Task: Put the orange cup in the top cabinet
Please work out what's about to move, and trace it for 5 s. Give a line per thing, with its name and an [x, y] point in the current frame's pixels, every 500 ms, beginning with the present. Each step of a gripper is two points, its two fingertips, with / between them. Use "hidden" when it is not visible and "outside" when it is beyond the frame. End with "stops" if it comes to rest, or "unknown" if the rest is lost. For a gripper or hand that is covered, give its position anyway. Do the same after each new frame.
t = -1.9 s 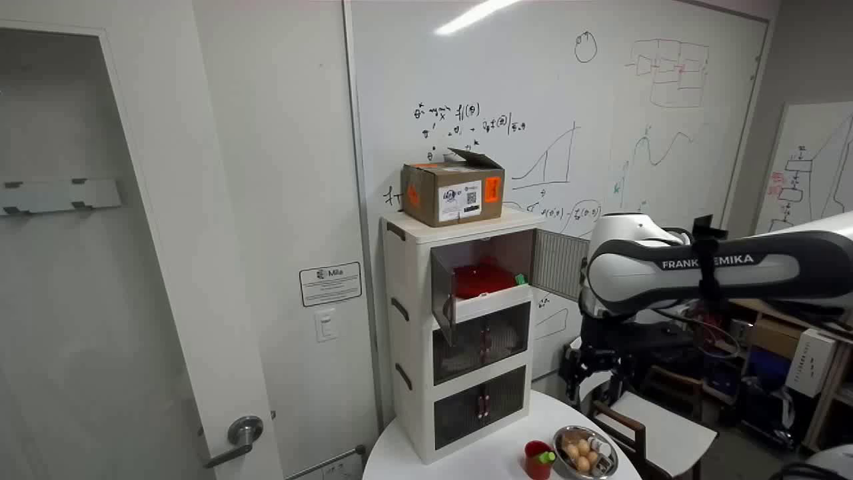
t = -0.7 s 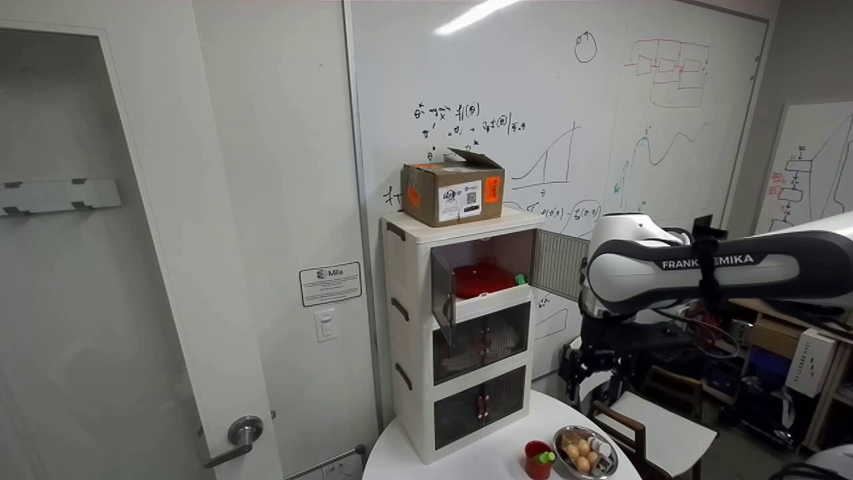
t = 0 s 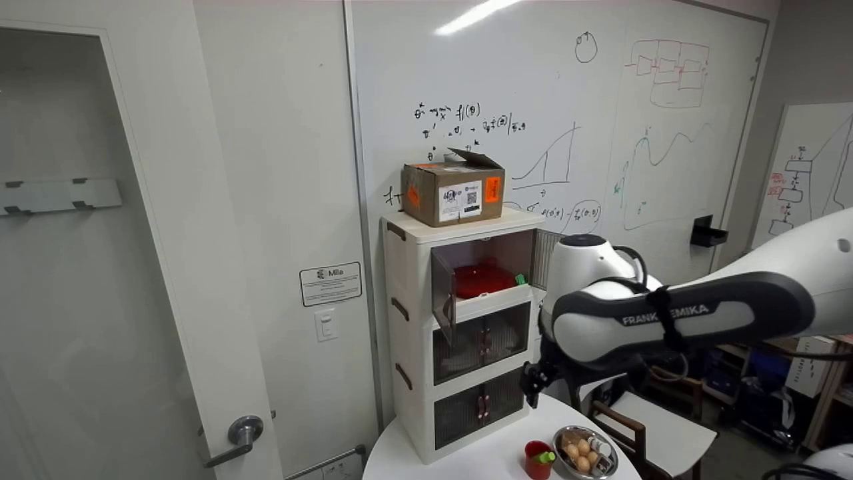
gripper: [570, 392]/[533, 403] [542, 397]/[510, 413] [550, 404]/[519, 418] [544, 404]/[517, 421] [541, 414]/[515, 429] [534, 436]/[508, 446] [534, 448]/[509, 458] [534, 445]/[510, 456] [537, 448]/[515, 460] [536, 451]/[517, 462] [530, 463]/[523, 468]

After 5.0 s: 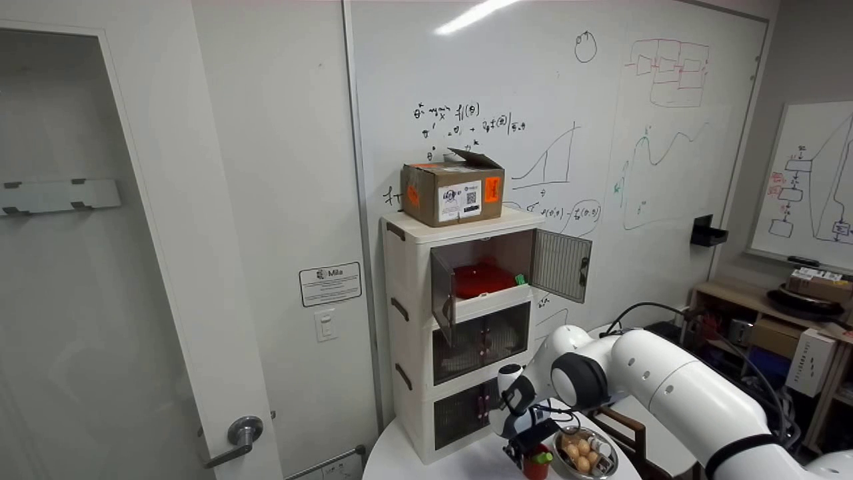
orange cup: [536, 461] [523, 451] [523, 412] [524, 370] [525, 328] [513, 307] [490, 296] [469, 288] [452, 283] hidden hidden
gripper: [530, 463]/[523, 468] [520, 457]/[519, 458] [500, 423]/[500, 424] [512, 391]/[512, 392] [526, 333]/[525, 335] [513, 309]/[512, 310] [489, 298]/[488, 299] [462, 291]/[461, 292] [449, 285]/[448, 286] [443, 292]/[442, 293] [443, 290]/[438, 294]

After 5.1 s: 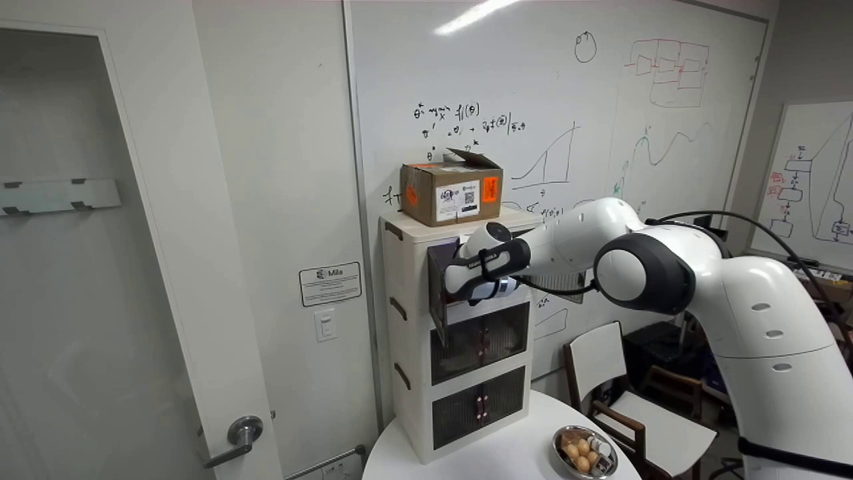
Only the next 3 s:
gripper: [443, 289]/[437, 294] [450, 284]/[435, 296] [445, 277]/[441, 284] [439, 278]/[438, 282] [442, 287]/[435, 302] [477, 259]/[460, 272] [537, 276]/[518, 287]

